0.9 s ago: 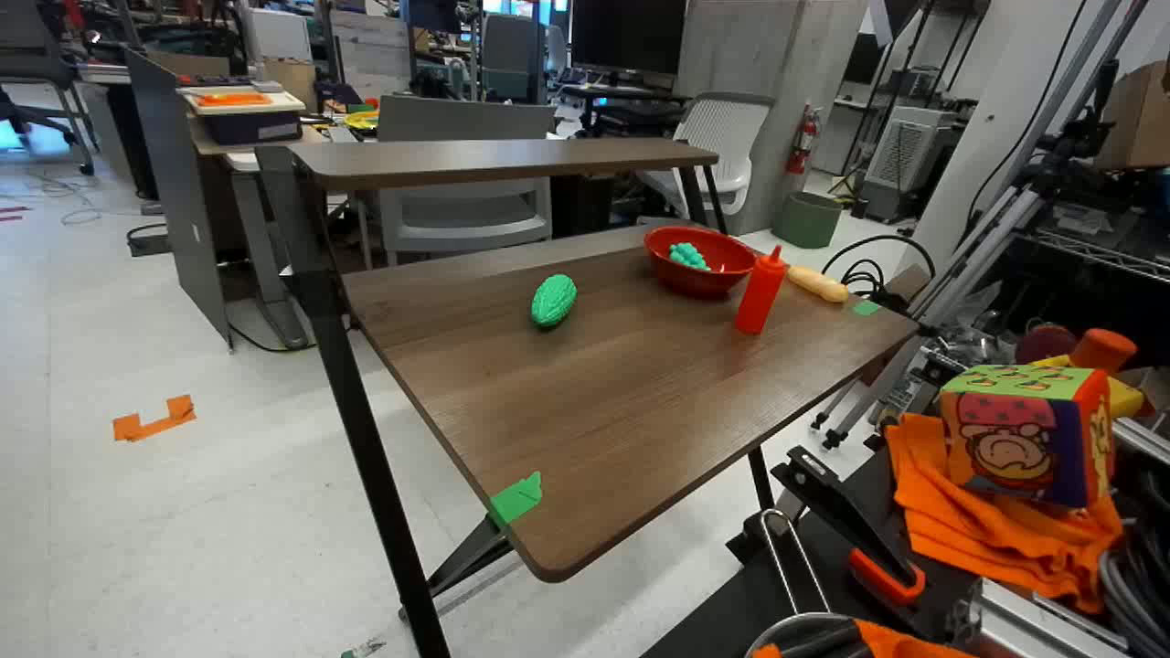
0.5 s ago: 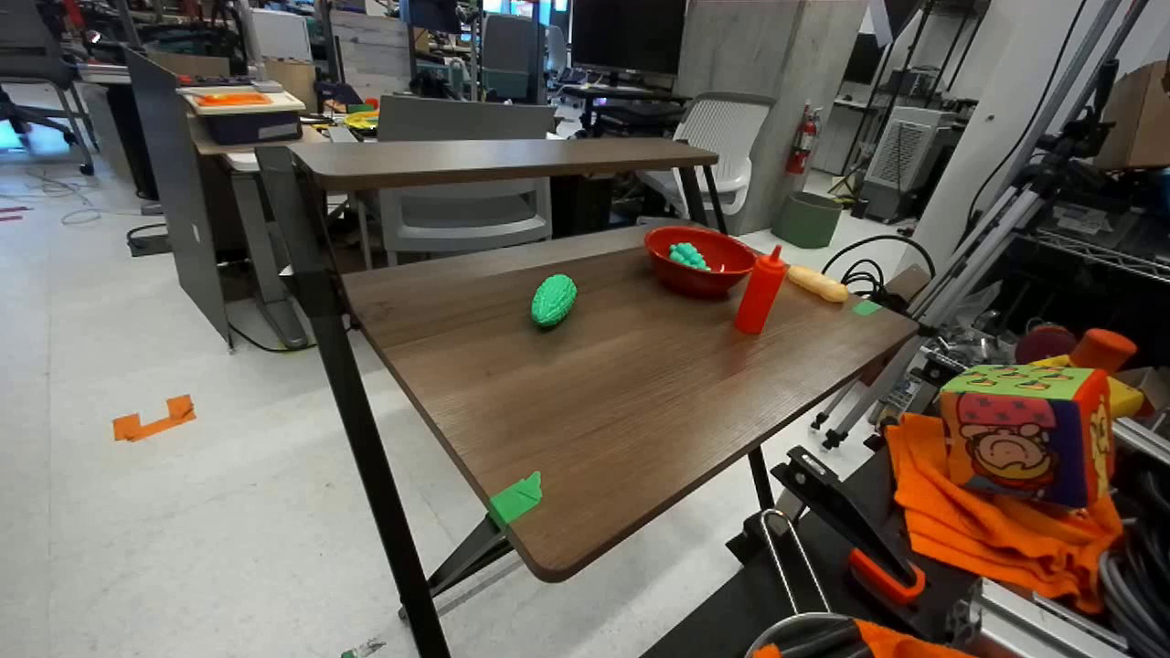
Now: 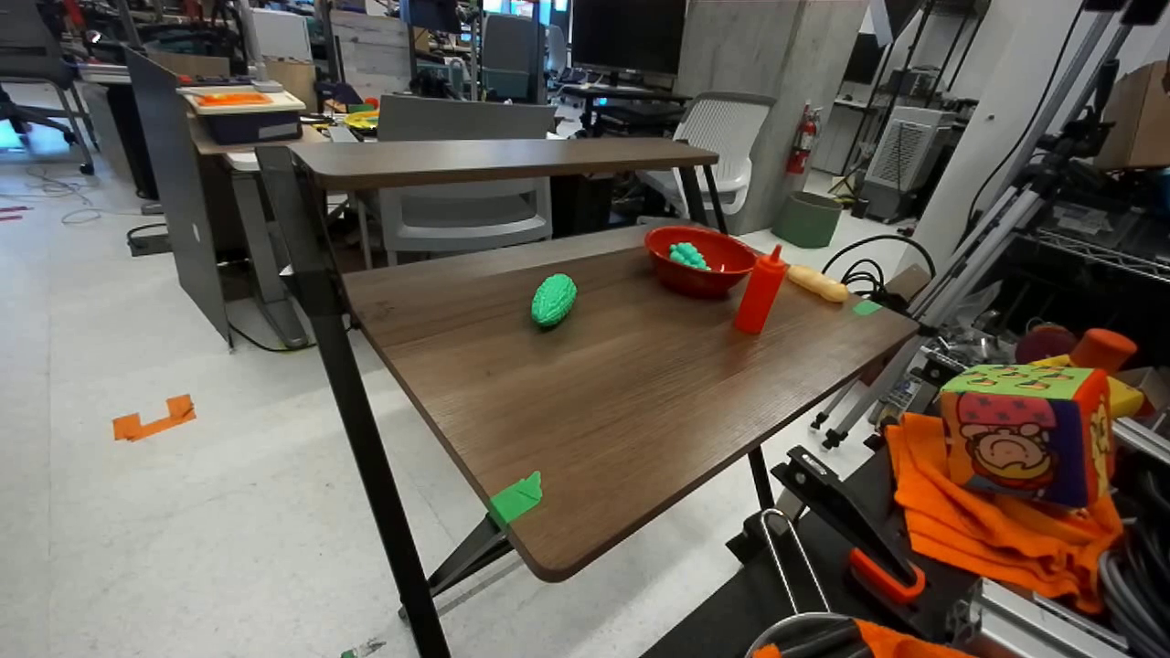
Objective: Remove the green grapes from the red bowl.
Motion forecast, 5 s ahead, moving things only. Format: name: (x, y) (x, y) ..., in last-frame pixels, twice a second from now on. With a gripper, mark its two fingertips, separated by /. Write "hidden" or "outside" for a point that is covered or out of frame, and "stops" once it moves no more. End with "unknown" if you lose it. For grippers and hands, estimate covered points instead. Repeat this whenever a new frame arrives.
green toy grapes: (687, 258) (687, 258) (687, 258) (687, 258) (687, 258) (687, 258) (689, 256) (690, 254) (688, 244) (685, 205) (698, 156)
gripper: (1137, 24)/(1104, 12) (919, 94)/(866, 88) (819, 154)/(762, 155) (755, 203)/(702, 209) (731, 227)/(680, 236) (717, 243)/(669, 257) (709, 256)/(666, 272) (702, 263)/(681, 272) (700, 259)/(679, 267) (687, 211)/(666, 217) (701, 162)/(681, 166)

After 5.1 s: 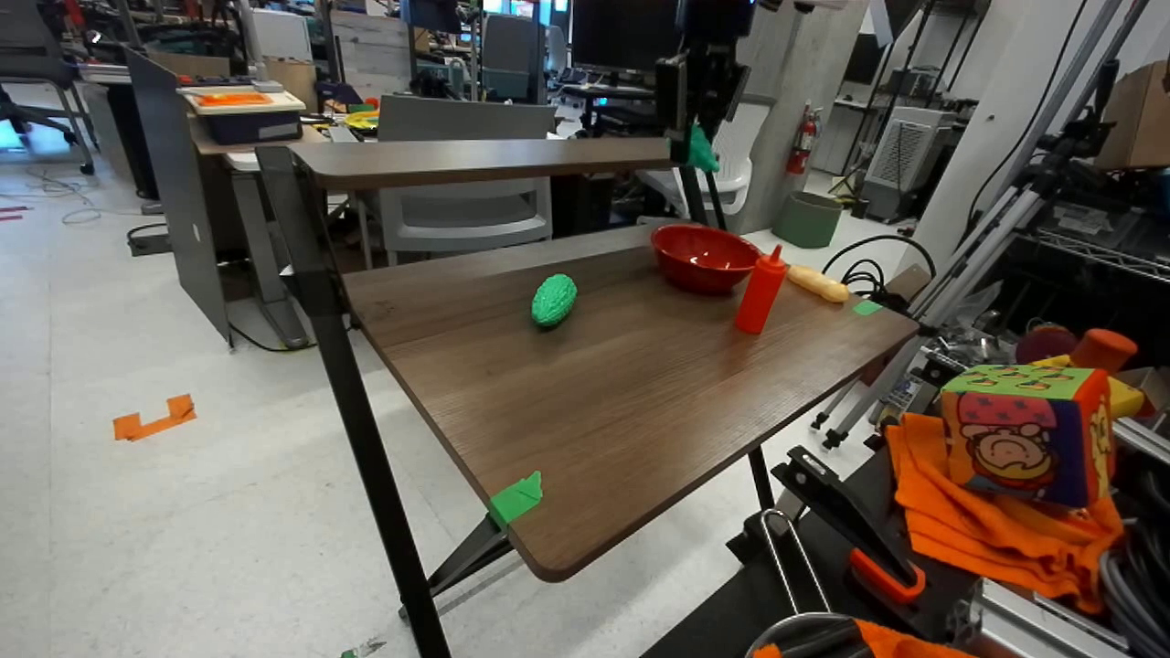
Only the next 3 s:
green toy grapes: (700, 150) (685, 217) (706, 313) (689, 366) (667, 402) stops
gripper: (699, 159)/(679, 163) (682, 219)/(668, 233) (701, 310)/(695, 337) (692, 365)/(690, 396) (665, 391)/(663, 428) (678, 369)/(676, 437) (755, 316)/(769, 370)

